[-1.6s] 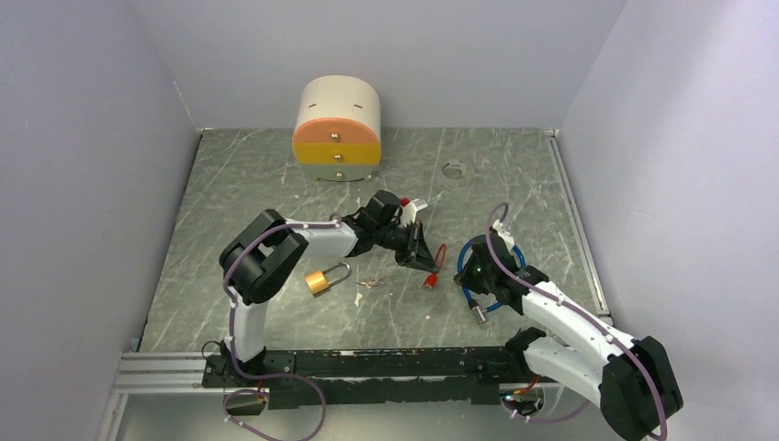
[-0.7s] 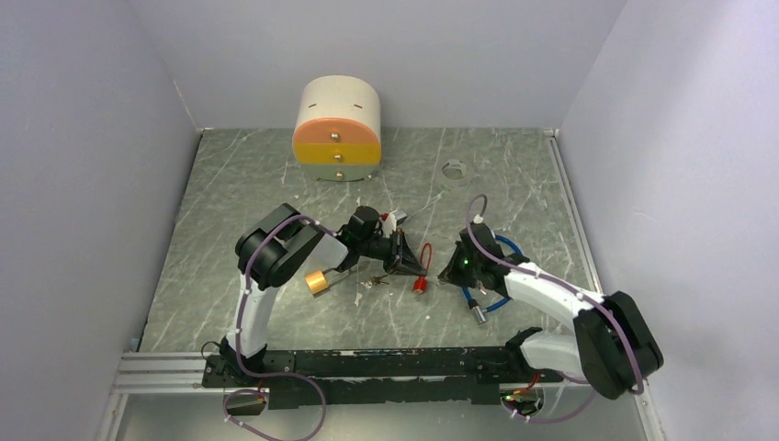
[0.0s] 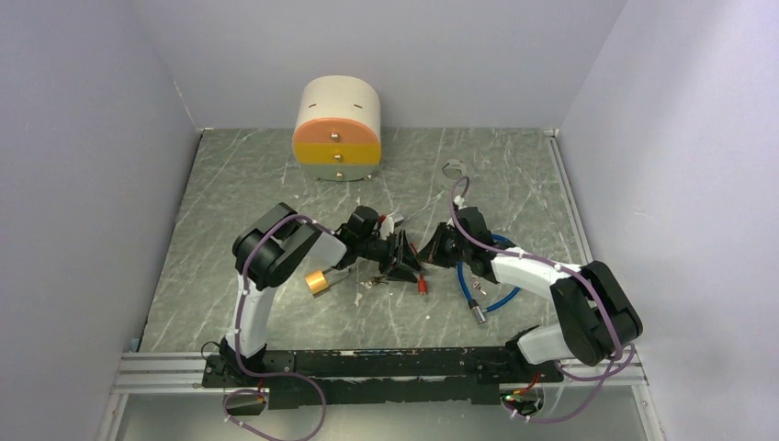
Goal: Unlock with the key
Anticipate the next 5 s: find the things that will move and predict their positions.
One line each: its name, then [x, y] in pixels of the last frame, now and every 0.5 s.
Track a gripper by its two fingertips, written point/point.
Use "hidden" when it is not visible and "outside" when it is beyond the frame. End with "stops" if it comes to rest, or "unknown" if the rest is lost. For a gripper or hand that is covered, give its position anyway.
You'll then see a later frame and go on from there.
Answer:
red cable lock: [419, 270] [415, 271] [411, 272] [406, 267] [401, 262] [387, 241] [364, 209] [361, 205] [357, 204] [352, 201] [349, 200]
small silver key: [417, 258] [434, 262] [450, 266] [448, 270] [441, 274] [416, 261] [377, 236] [372, 230] [371, 227] [366, 222] [362, 219]
robot's left gripper: [417, 280]/[425, 273] [400, 274]/[419, 266] [393, 274]/[423, 271] [394, 284]/[415, 283] [400, 284]/[408, 284] [377, 224]/[386, 218] [362, 217]/[369, 208] [363, 220]/[370, 211] [362, 220]/[368, 211] [356, 217]/[362, 207] [351, 212]/[356, 202]
robot's right gripper: [418, 256]/[418, 256] [423, 257]/[423, 257] [453, 256]/[453, 256] [459, 276]/[459, 276] [455, 280]/[455, 280] [418, 261]/[418, 261] [376, 230]/[376, 230] [375, 226]/[375, 226] [376, 223]/[376, 223] [371, 219]/[371, 219] [365, 214]/[365, 214]

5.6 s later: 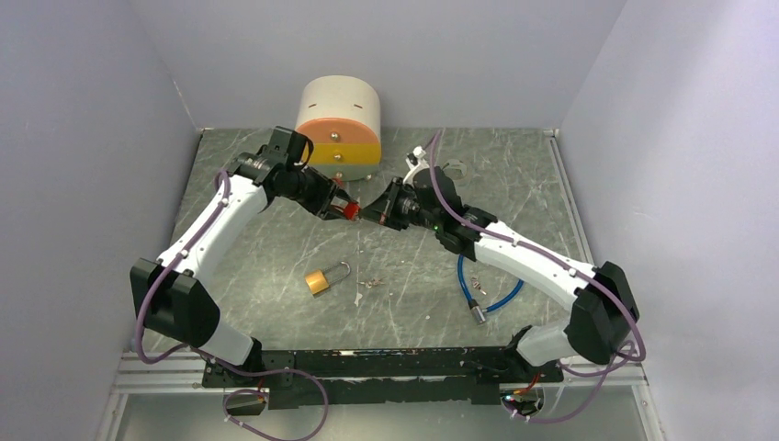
red cable lock: [348, 200] [347, 199] [346, 198] [342, 195] [337, 185] [334, 172] [337, 160] [339, 155] [346, 158] [364, 160] [364, 151]
small silver key: [360, 216] [362, 216] [361, 217] [356, 215] [352, 205] [351, 193] [357, 188] [358, 189] [355, 197] [363, 197] [365, 188]
robot's left gripper: [350, 214]/[356, 204] [354, 213]/[359, 203] [352, 214]/[358, 204] [349, 212]/[355, 202] [343, 201]/[347, 190] [345, 189]/[347, 178] [349, 176]/[352, 167] [344, 173]/[348, 165] [348, 179]/[354, 183] [365, 174]/[370, 182] [363, 165]/[368, 173]
robot's right gripper: [361, 213]/[362, 213] [366, 211]/[376, 213] [362, 217]/[366, 217] [358, 214]/[359, 214] [349, 200]/[349, 200] [352, 191]/[352, 191] [357, 185]/[357, 185] [393, 181]/[388, 198] [406, 166]/[417, 159] [368, 177]/[382, 160] [366, 153]/[387, 151]

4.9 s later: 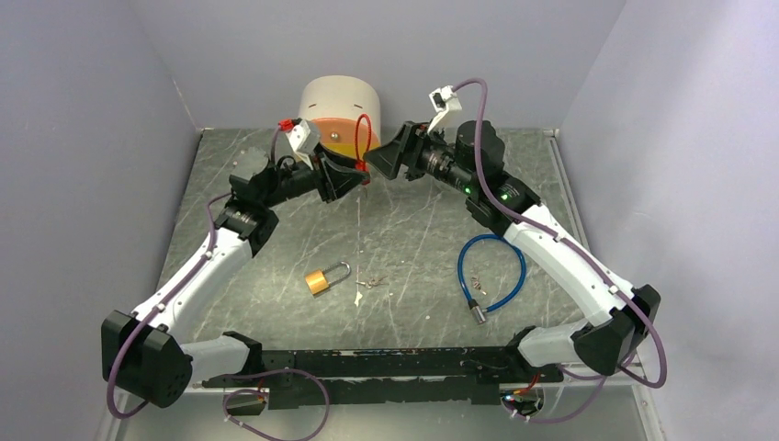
red cable lock: [364, 150] [364, 156] [364, 162] [364, 167] [363, 169] [365, 168] [371, 167] [373, 170] [376, 173] [368, 184] [354, 195]
small silver key: [365, 188] [362, 193] [359, 198] [357, 202] [357, 202] [357, 203] [363, 210] [364, 213] [367, 217] hidden hidden
robot's left gripper: [364, 165]/[369, 173] [362, 169]/[367, 177] [361, 177]/[367, 187] [358, 185]/[367, 201] [360, 187]/[364, 194] [361, 191]/[366, 200] [371, 190]/[373, 198] [375, 194]/[375, 202] [376, 196]/[375, 204] [375, 218]/[376, 224] [353, 217]/[359, 223]
robot's right gripper: [366, 153]/[386, 150] [359, 160]/[377, 157] [358, 166]/[358, 166] [355, 168]/[356, 168] [355, 173]/[355, 173] [359, 178]/[378, 174] [387, 161]/[396, 161] [366, 172]/[372, 168] [361, 166]/[362, 166] [393, 155]/[393, 155] [418, 188]/[420, 188]

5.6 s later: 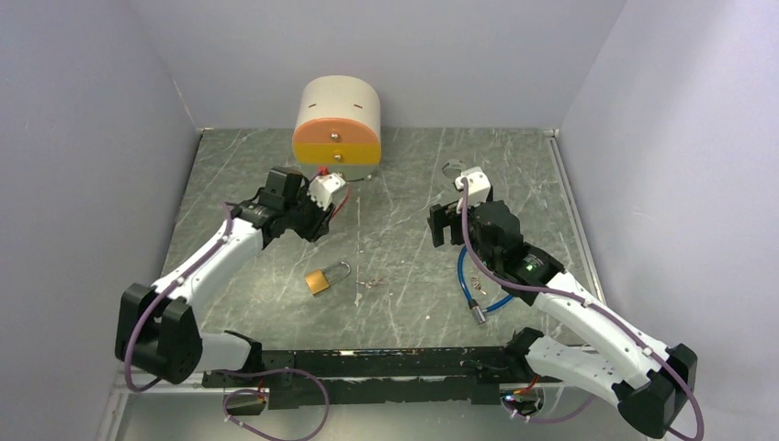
robot's left gripper: [320, 223]/[327, 230] [323, 225]/[330, 232] [307, 212]/[328, 232] [286, 208]/[319, 213] [272, 222]/[305, 214] [272, 231]/[304, 222] [270, 231]/[303, 222] [253, 258]/[284, 239] [263, 277]/[290, 254] [279, 273]/[303, 252] [282, 274]/[307, 253]
robot's right gripper: [430, 218]/[463, 205] [423, 216]/[455, 207] [418, 218]/[449, 212] [381, 263]/[400, 256] [356, 277]/[363, 272] [362, 287]/[372, 279] [364, 290]/[370, 284] [365, 287]/[367, 283] [365, 283]/[365, 283] [363, 274]/[374, 268] [375, 293]/[389, 285]

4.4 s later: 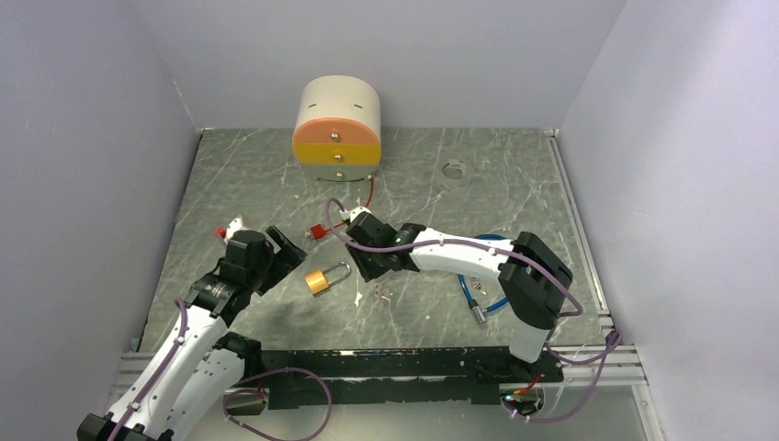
bunch of silver keys on a ring: [381, 291] [381, 291] [381, 291] [378, 288] [374, 285] [370, 281] [370, 280] [368, 280] [362, 267] [357, 268] [348, 236]
robot's left gripper: [278, 274]/[303, 253] [282, 274]/[307, 254] [282, 274]/[307, 254] [284, 271]/[309, 251] [290, 270]/[315, 251] [290, 270]/[315, 251] [290, 273]/[315, 253] [292, 276]/[316, 257] [323, 280]/[340, 269] [338, 262]/[353, 255] [342, 251]/[351, 222]
robot's right gripper: [363, 275]/[372, 269] [374, 291]/[389, 284] [373, 293]/[382, 288] [377, 288]/[378, 288] [375, 275]/[375, 275] [369, 277]/[376, 275] [367, 282]/[372, 280] [366, 277]/[366, 277] [360, 263]/[360, 263] [357, 265]/[358, 265] [350, 232]/[351, 232]

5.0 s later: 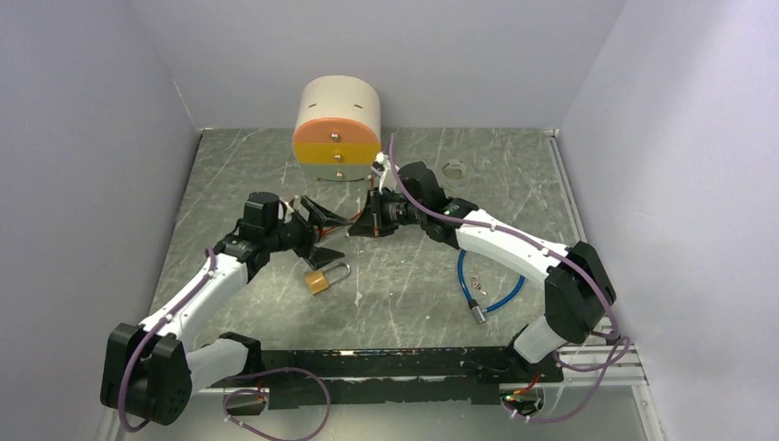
bunch of silver keys on a ring: [348, 235] [343, 229] [342, 231] [344, 231] [343, 211] [342, 192] [339, 184] [339, 183] [340, 185] stops
robot's left gripper: [343, 253]/[351, 223] [348, 251]/[350, 215] [350, 237]/[350, 222] [347, 229]/[347, 228] [336, 194]/[336, 194] [343, 184]/[343, 184] [342, 178]/[342, 178] stops
robot's right gripper: [350, 232]/[351, 232] [345, 226]/[346, 226] [345, 232]/[345, 232] [347, 235]/[348, 235] [344, 215]/[357, 209] [341, 192]/[345, 191] [339, 193]/[340, 193] [339, 192]/[339, 192] [342, 195]/[343, 195] [344, 196]/[345, 196] [344, 201]/[350, 198]

